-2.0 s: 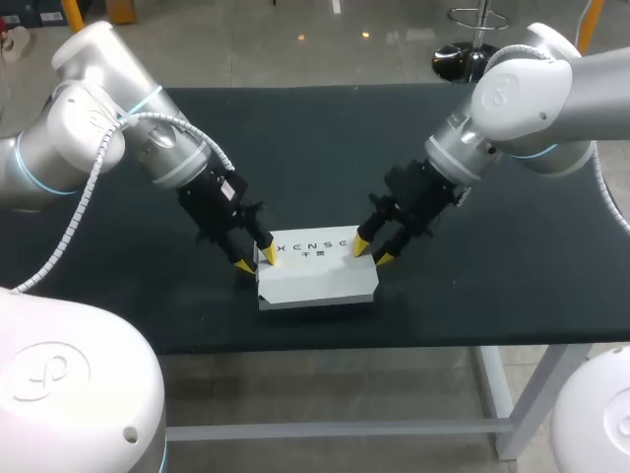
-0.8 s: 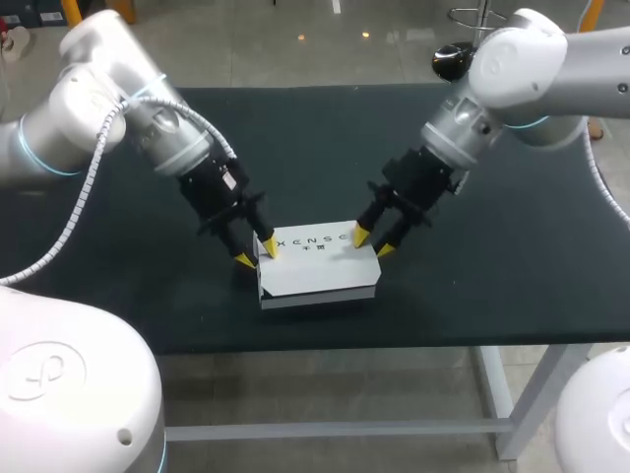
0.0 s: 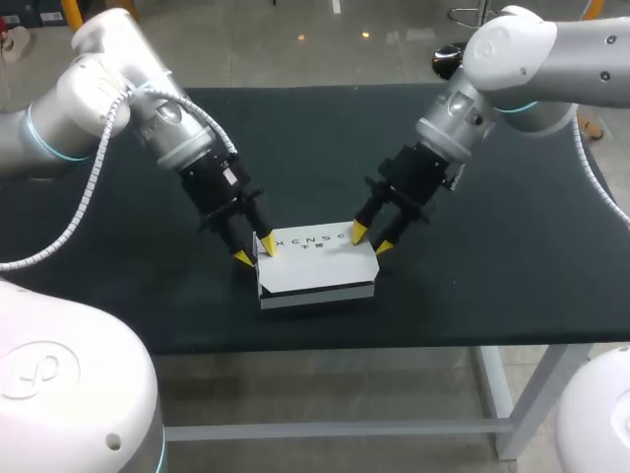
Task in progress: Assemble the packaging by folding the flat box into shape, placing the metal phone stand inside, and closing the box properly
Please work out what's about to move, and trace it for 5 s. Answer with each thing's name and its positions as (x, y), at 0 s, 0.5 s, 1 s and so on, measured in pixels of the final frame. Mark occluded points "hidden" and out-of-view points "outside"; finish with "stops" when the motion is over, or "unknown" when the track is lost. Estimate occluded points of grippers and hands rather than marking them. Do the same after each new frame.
robot's left gripper: (259, 253) (259, 254) (258, 253) (258, 248) (259, 244) (258, 242) (257, 242) (255, 241) (255, 237) (257, 233) (257, 229)
robot's right gripper: (369, 245) (368, 245) (369, 244) (369, 241) (369, 237) (366, 235) (364, 235) (364, 233) (362, 230) stops

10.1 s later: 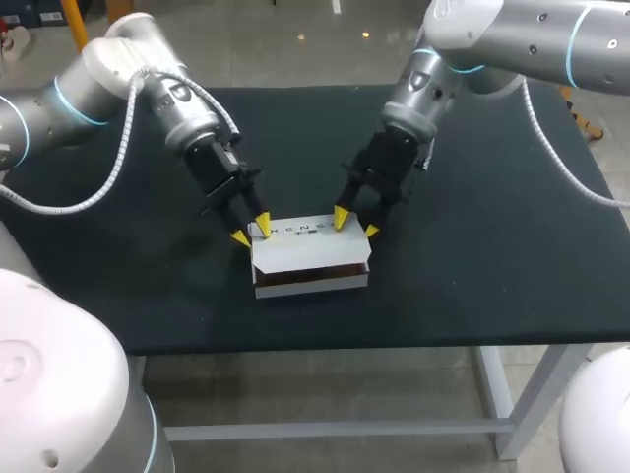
robot's left gripper: (255, 234) (241, 225) (233, 225) (239, 212) (254, 225) (256, 230) (274, 235) (271, 239) (276, 243) (278, 243) (283, 243)

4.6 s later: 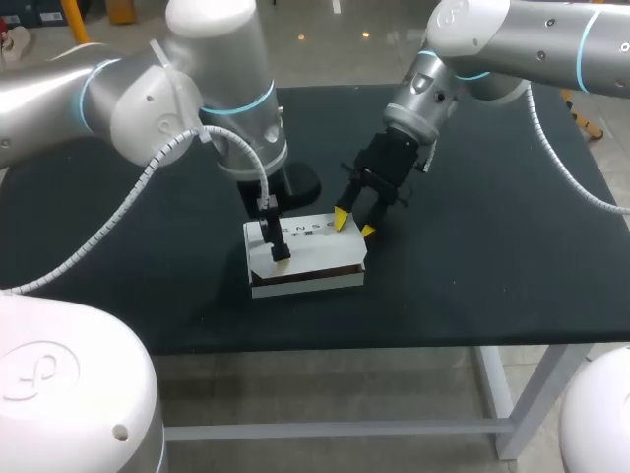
robot's left gripper: (279, 242) (284, 243) (285, 245) (286, 247) (287, 250) (287, 254) stops
robot's right gripper: (352, 232) (352, 232) (352, 232) (352, 232) (353, 232) (359, 234) (365, 233) (364, 231) (358, 244) (359, 247) (358, 249)

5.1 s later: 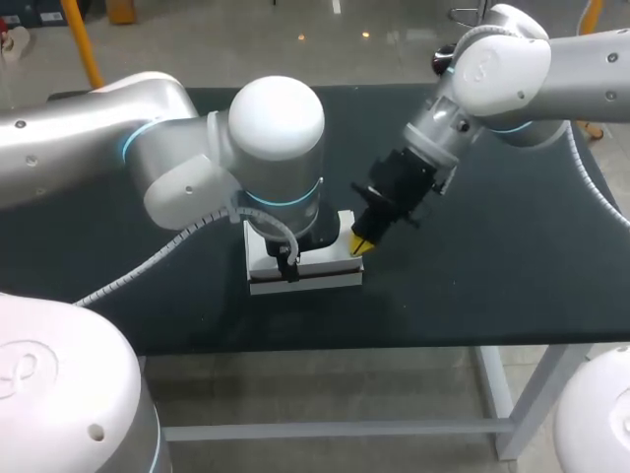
robot's left gripper: (286, 259) (285, 260) (282, 261) (280, 261) (272, 251) (264, 251) (263, 255) (261, 262) (261, 259) (263, 261) (267, 258)

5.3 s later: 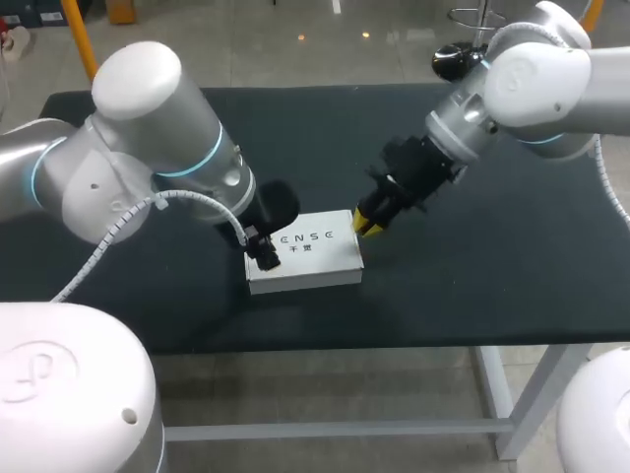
white cardboard box: (303, 251) (303, 251) (303, 251) (303, 251) (303, 251) (303, 251) (302, 249) (299, 240) (293, 223) (285, 194) (280, 176)
robot's left gripper: (271, 255) (275, 253) (283, 253) (304, 277) (310, 281) (311, 296) (310, 294) (302, 282) (295, 259) (287, 223) (274, 192)
robot's right gripper: (364, 229) (391, 209) (401, 202) (440, 184) (445, 185) (462, 185) (469, 191) stops

